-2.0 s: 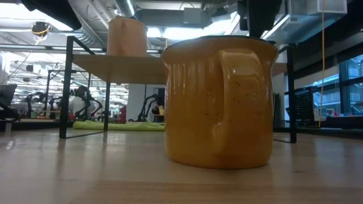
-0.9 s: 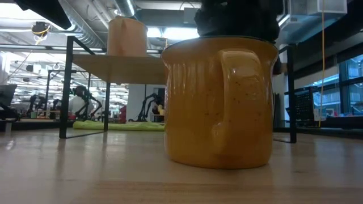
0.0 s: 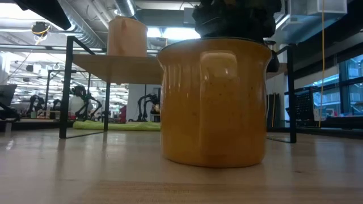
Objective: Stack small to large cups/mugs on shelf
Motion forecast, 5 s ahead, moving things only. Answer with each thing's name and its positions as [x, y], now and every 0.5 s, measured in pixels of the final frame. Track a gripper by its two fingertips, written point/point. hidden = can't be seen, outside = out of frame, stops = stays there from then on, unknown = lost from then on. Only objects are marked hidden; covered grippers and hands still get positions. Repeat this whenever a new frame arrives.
orange speckled mug: [214, 102] [198, 27] [209, 12] [195, 36] [190, 28] [190, 19] [191, 33] [184, 44] [182, 49] [181, 50] [180, 51]
pale pink mug: [127, 40] [127, 40] [127, 40] [130, 50] [130, 52] stops
robot's right gripper: [226, 86]/[227, 88] [214, 19]/[215, 21] [219, 6]/[220, 7] [201, 32]/[201, 33] [199, 24]/[200, 25] [201, 21]/[202, 22] [198, 34]/[199, 35] [190, 43]/[191, 44] [188, 51]/[189, 52] [188, 52]/[189, 54] [194, 31]/[196, 34]

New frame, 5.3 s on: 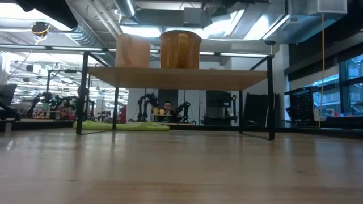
tall black cup: hidden hidden hidden hidden hidden hidden hidden [270, 8] [258, 16] [242, 27] [226, 37]
robot's left gripper: [76, 27]/[76, 27] [78, 25]/[78, 25] [73, 21]/[73, 21] [70, 23]/[70, 23] [68, 23]/[68, 23] [67, 23]/[67, 23] [67, 23]/[67, 23] [68, 22]/[68, 22] [73, 16]/[73, 16] stops
robot's right gripper: [224, 9]/[225, 13] [333, 3]/[335, 8] outside outside outside outside outside outside [240, 6]/[240, 7] [240, 23]/[240, 23] [239, 28]/[240, 28]

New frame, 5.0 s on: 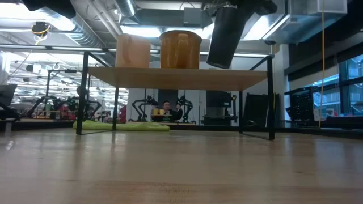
tall black cup: [226, 37] [226, 37] [227, 37] [228, 39] [232, 44] [236, 46] [236, 45] [235, 44] [232, 44] stops
robot's left gripper: [73, 15]/[73, 15] [73, 15]/[73, 15] [73, 15]/[73, 15] [72, 14]/[72, 14] [74, 11]/[74, 11] [76, 12]/[76, 12] [76, 12]/[76, 12] [83, 19]/[83, 19] stops
robot's right gripper: [239, 28]/[240, 28] [239, 28]/[240, 28] [239, 27]/[240, 27] [239, 33]/[240, 33] [239, 31]/[240, 32] [239, 30]/[240, 32] [249, 47]/[250, 49] [240, 31]/[241, 33] [236, 32]/[237, 34] [234, 35]/[235, 37] [231, 35]/[233, 37]

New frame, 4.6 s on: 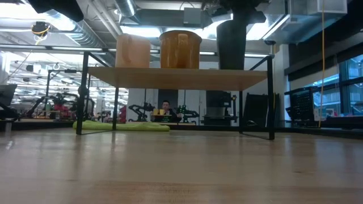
robot's left gripper: [81, 19]/[81, 19] [81, 18]/[81, 18] [82, 15]/[82, 15] outside outside outside outside outside outside outside [48, 15]/[48, 15]
robot's right gripper: [234, 35]/[235, 37] [230, 35]/[231, 37] [226, 26]/[228, 28] outside outside outside outside outside outside outside outside

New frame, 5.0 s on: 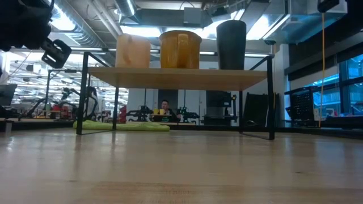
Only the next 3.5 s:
robot's right gripper: outside outside [330, 14]/[323, 18] [330, 29]/[323, 33] stops

